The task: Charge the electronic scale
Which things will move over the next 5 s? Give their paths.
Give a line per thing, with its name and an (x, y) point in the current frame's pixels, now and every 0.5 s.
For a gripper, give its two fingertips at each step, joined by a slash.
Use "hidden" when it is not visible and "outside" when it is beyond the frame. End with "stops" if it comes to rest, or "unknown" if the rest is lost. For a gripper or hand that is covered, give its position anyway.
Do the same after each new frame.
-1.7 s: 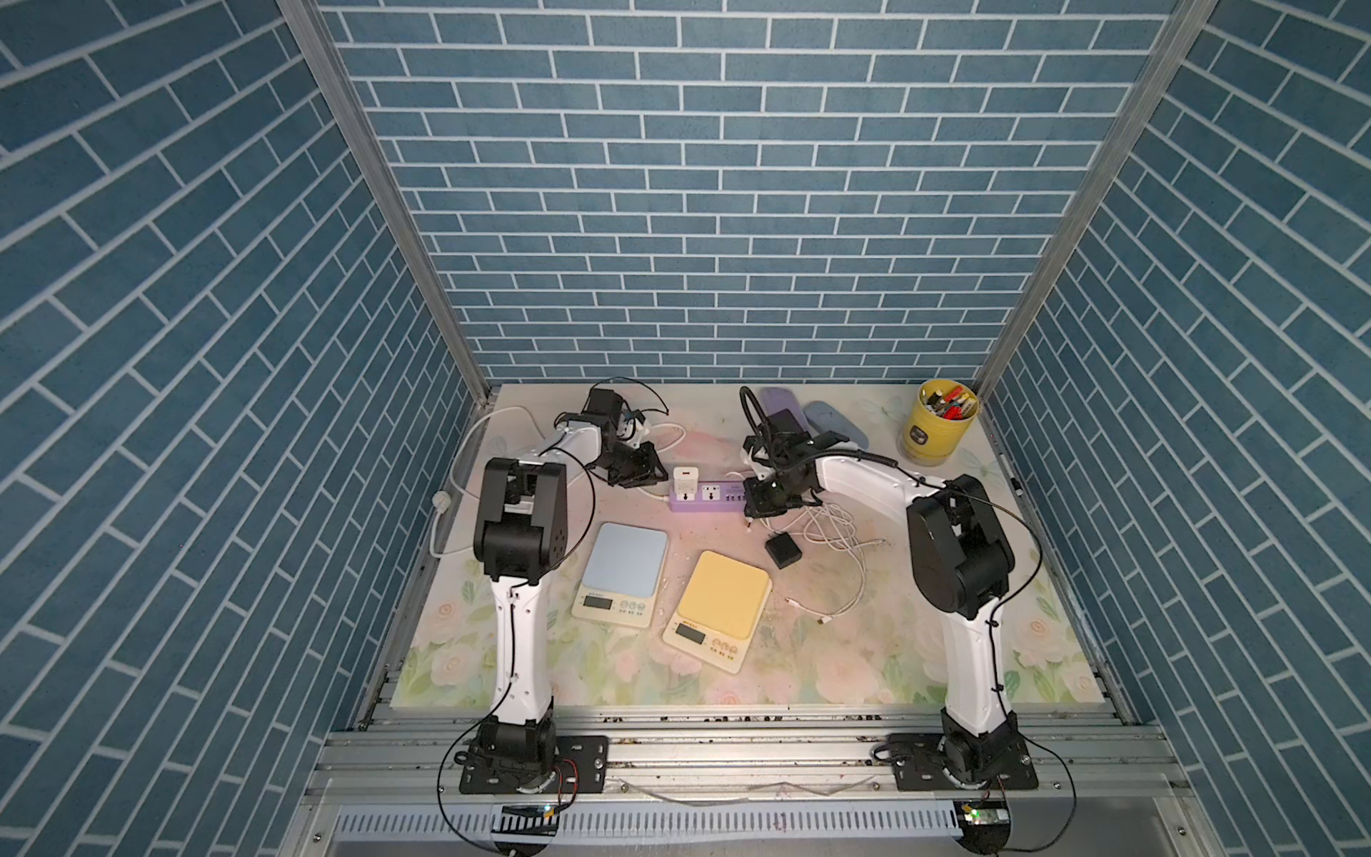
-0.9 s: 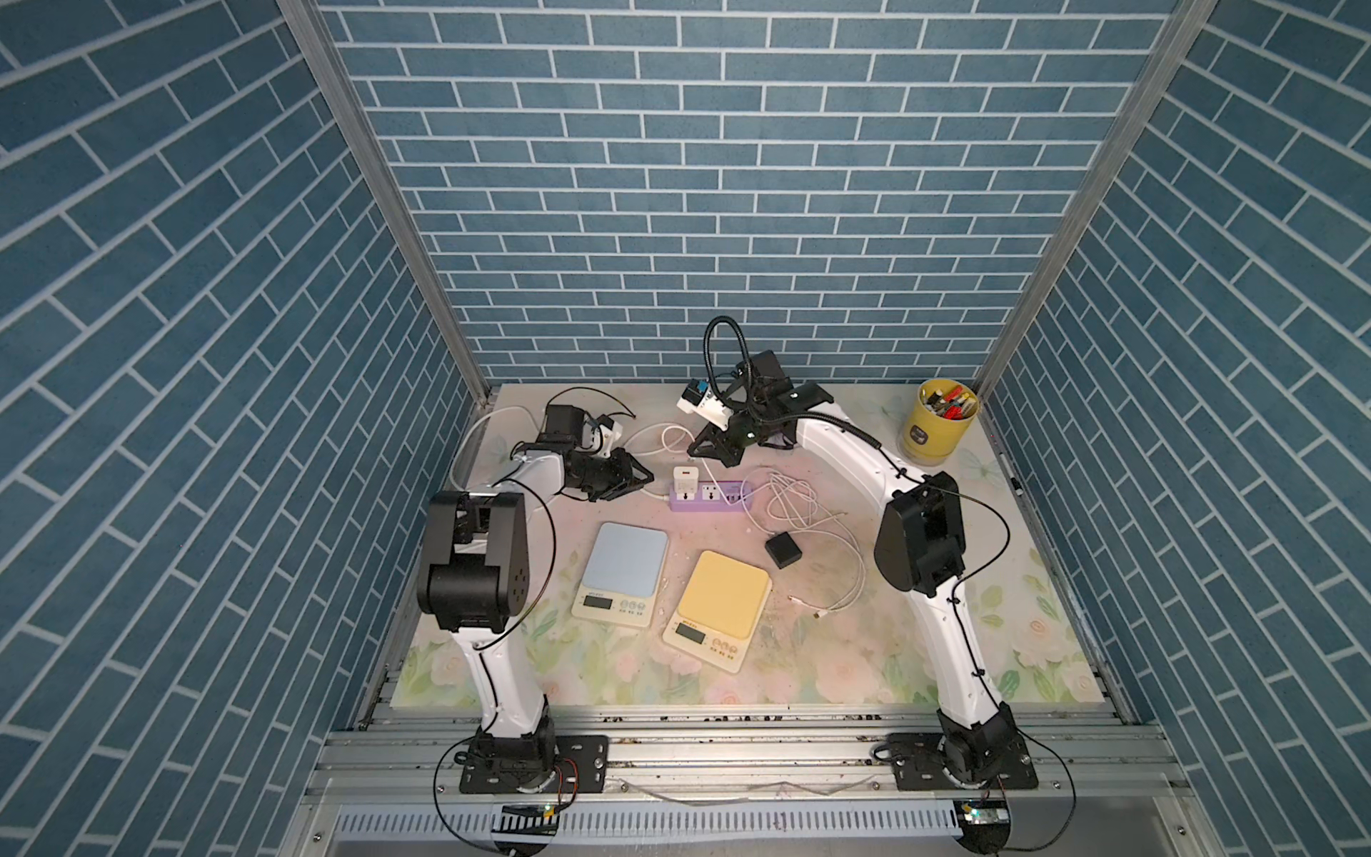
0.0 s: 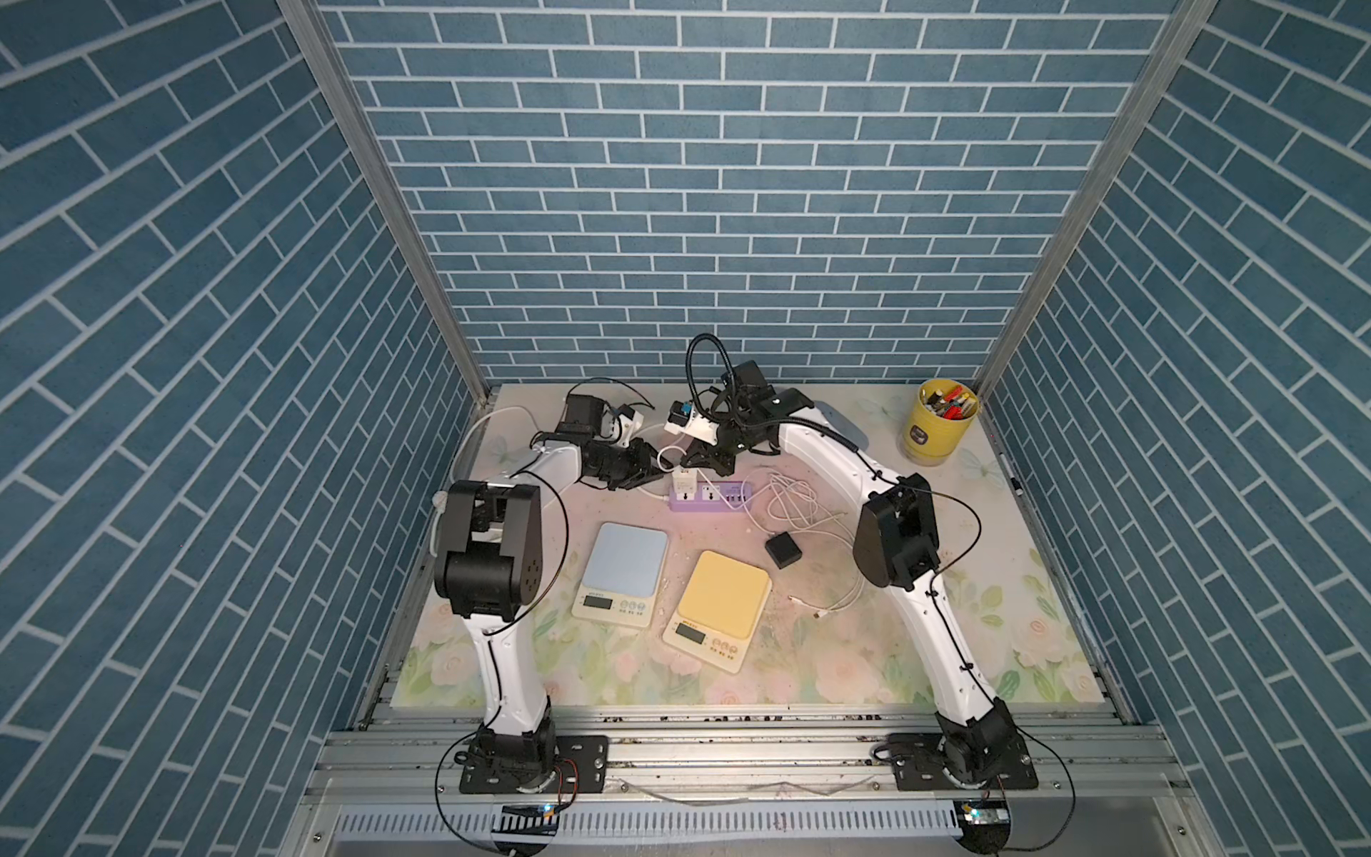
short white cable: (848, 566) (848, 566) (848, 566) (848, 566) (848, 566) (848, 566) (848, 566) (858, 566) (868, 565) (879, 564) (880, 563)
robot's left gripper: (662, 473)/(672, 467) (666, 474)/(676, 468) (668, 475)/(677, 470) (668, 472)/(676, 468) (646, 453)/(664, 449) (621, 440)/(643, 441) (685, 423)/(707, 435) (760, 460)/(778, 474) (821, 493)/(834, 508) (834, 505)/(845, 520) (839, 500)/(851, 515)
robot's right gripper: (681, 465)/(681, 463) (684, 468)/(684, 466) (683, 473)/(683, 471) (685, 477)/(685, 475) (688, 488)/(697, 460) (722, 462)/(741, 437) (850, 523)/(880, 524) (865, 566)/(889, 567) (906, 579)/(918, 583) (899, 578)/(904, 580) (897, 578)/(898, 579)

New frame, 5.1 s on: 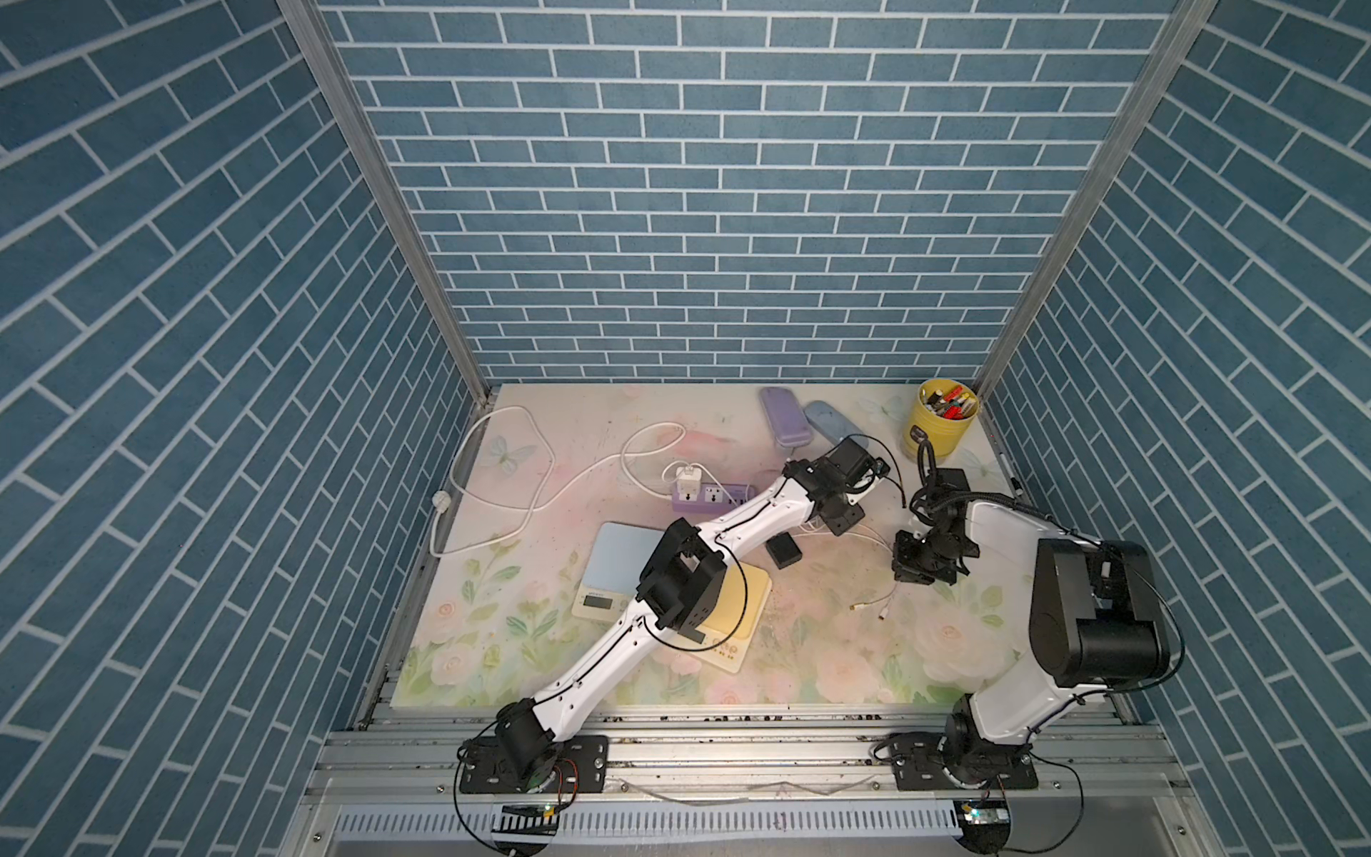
long white charging cable: (784, 503) (784, 503) (787, 507) (788, 508) (788, 508) (788, 508) (787, 502) (783, 481) (779, 479) stops
robot's left gripper: (838, 503)/(850, 517) (844, 511)/(845, 512) (850, 459)/(855, 465) (794, 494)/(801, 512) (804, 515)/(803, 539) (816, 512)/(815, 515) (842, 473)/(842, 475) (843, 450)/(844, 452) (816, 440)/(818, 442) (807, 449)/(808, 450) (748, 439)/(764, 450)
robot's right gripper: (897, 579)/(898, 579) (897, 592)/(898, 593) (898, 593)/(900, 593) (894, 563)/(916, 570) (880, 567)/(903, 576) (881, 564)/(899, 571) (885, 568)/(907, 577) (889, 501)/(906, 520) (853, 459)/(862, 483) (822, 433)/(822, 437) (792, 398)/(794, 399)

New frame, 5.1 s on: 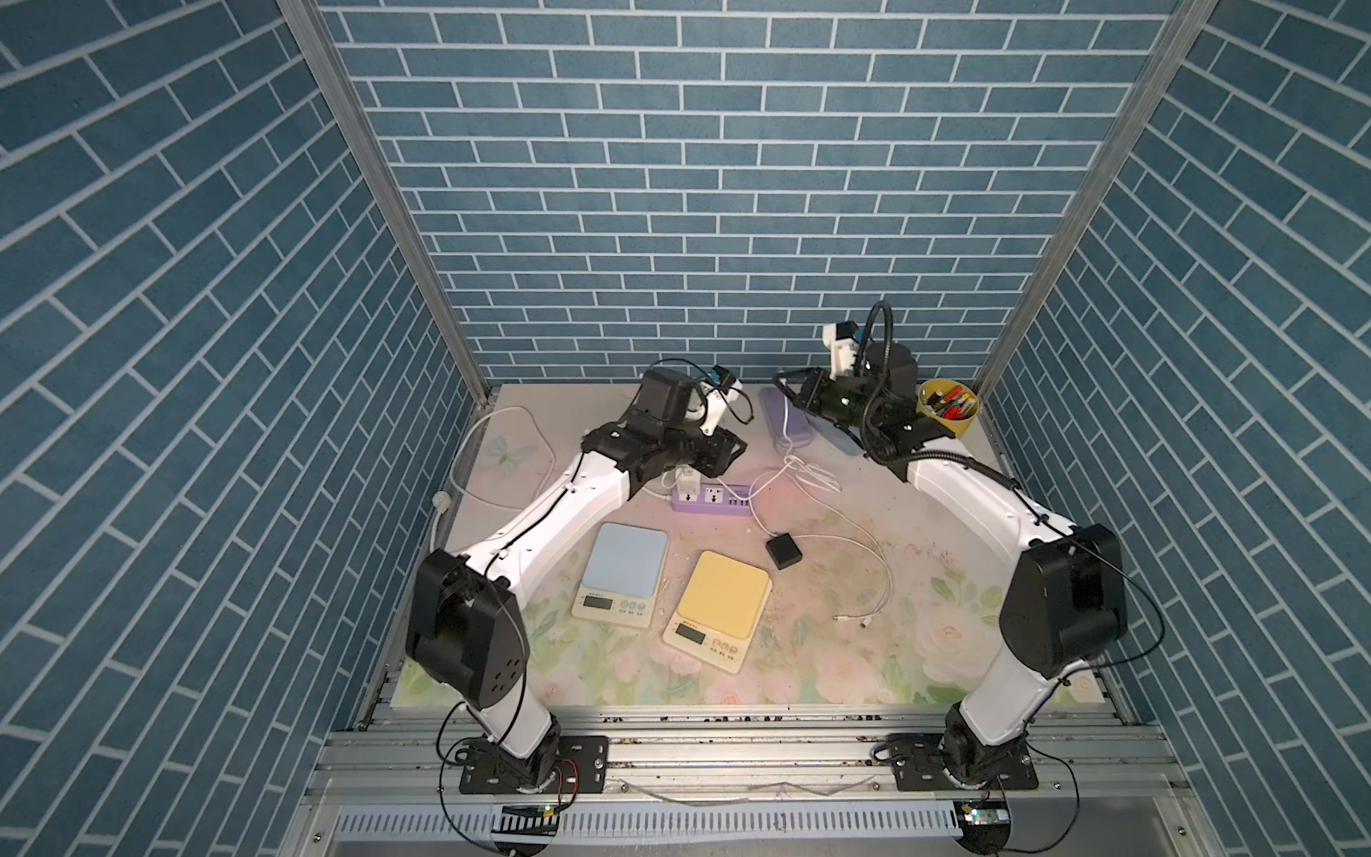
long white charging cable: (786, 469) (731, 468) (676, 466) (643, 478) (647, 504) (662, 512) (669, 516) stops
robot's left gripper: (723, 435)/(743, 446) (630, 447)/(648, 452) (595, 456)/(615, 459) (565, 471)/(586, 470) (585, 469)/(600, 469) (629, 491)/(641, 493) (656, 489)/(662, 491) (667, 487)/(669, 489) stops
robot's right gripper: (773, 376)/(775, 377) (657, 325)/(659, 325) (603, 353)/(605, 352) (596, 411)/(598, 409) (644, 529)/(644, 527) (661, 502)/(662, 500) (663, 504)/(663, 502) (666, 504)/(666, 502) (670, 503)/(669, 501) stops

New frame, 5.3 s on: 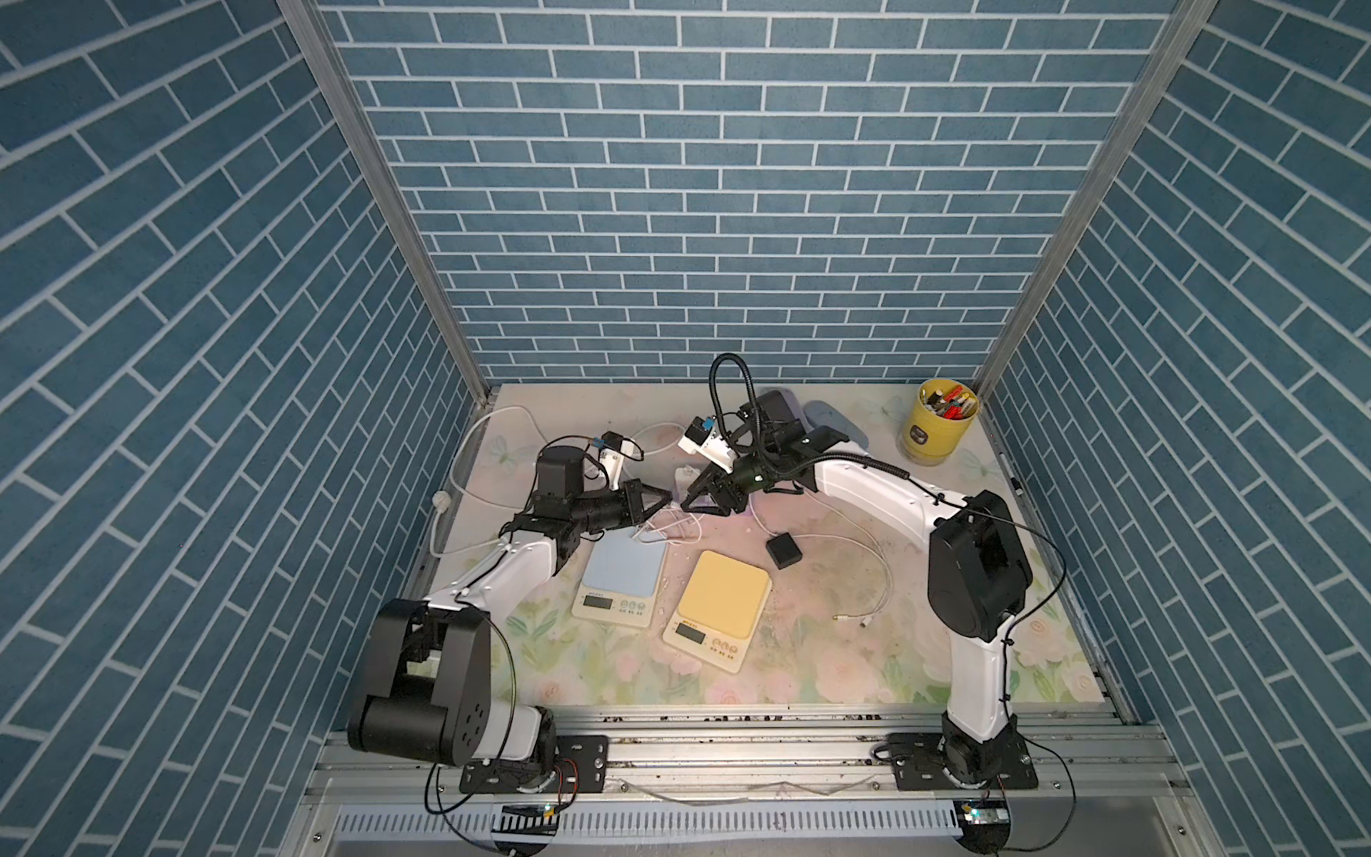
yellow electronic scale: (718, 611) (718, 611) (718, 611) (718, 611) (718, 611) (724, 618) (735, 629) (745, 641) stops
long white charging cable: (675, 523) (673, 527) (673, 527) (673, 527) (689, 532) (700, 537) (705, 543) (711, 548) (724, 552) (723, 558) (722, 563)
robot's left gripper: (670, 496)/(671, 496) (667, 499)/(668, 499) (667, 499)/(667, 499) (641, 500)/(655, 495) (581, 548)/(602, 539) (574, 553)/(596, 544) (572, 555)/(594, 545) (572, 557)/(594, 548) (569, 560)/(591, 550) (568, 579)/(590, 567) (568, 591)/(590, 578)
robot's right gripper: (683, 507)/(690, 492) (684, 521)/(692, 503) (682, 516)/(684, 510) (677, 509)/(678, 508) (680, 568)/(681, 567) (738, 554)/(739, 554) (720, 561)/(721, 560) (767, 548)/(767, 547) (733, 541)/(733, 540) (696, 597)/(696, 596) (679, 618)/(680, 617)

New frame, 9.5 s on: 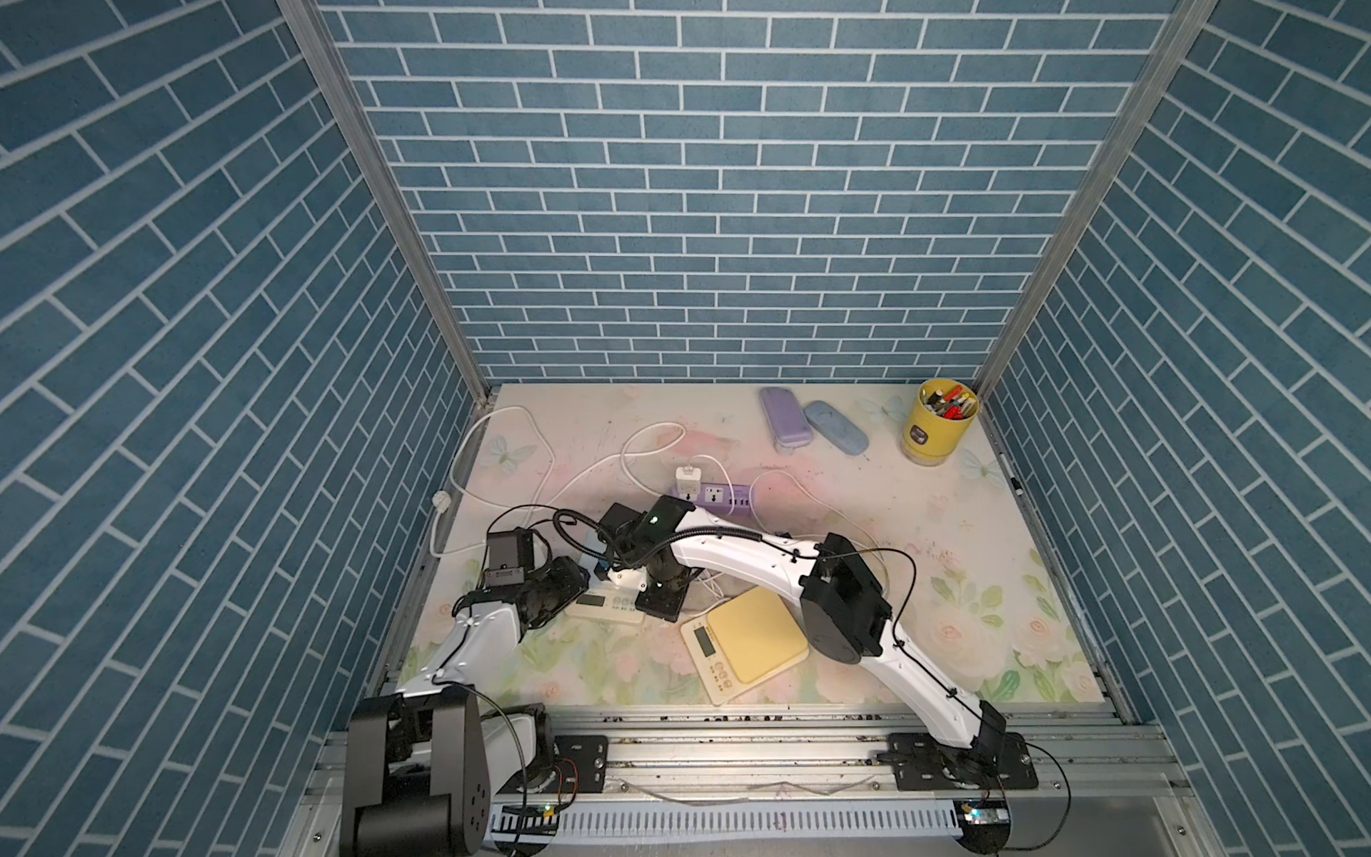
blue electronic scale: (613, 572) (609, 569) (594, 570) (575, 575) stops
robot's left gripper: (572, 593)/(591, 577) (568, 593)/(587, 577) (561, 592)/(580, 576) (520, 583)/(559, 561) (526, 528)/(567, 513) (664, 489)/(701, 501) (687, 500)/(721, 515) (683, 496)/(711, 517) (751, 489)/(760, 532) (792, 510)/(786, 555) (806, 541)/(802, 562)
robot's right gripper: (662, 612)/(662, 611) (658, 604)/(658, 603) (650, 612)/(651, 611) (628, 616)/(636, 597) (647, 532)/(659, 512) (778, 539)/(800, 525) (768, 555)/(797, 540) (776, 560)/(795, 549) (800, 530)/(818, 522) (798, 556)/(810, 550) (797, 559)/(808, 554)

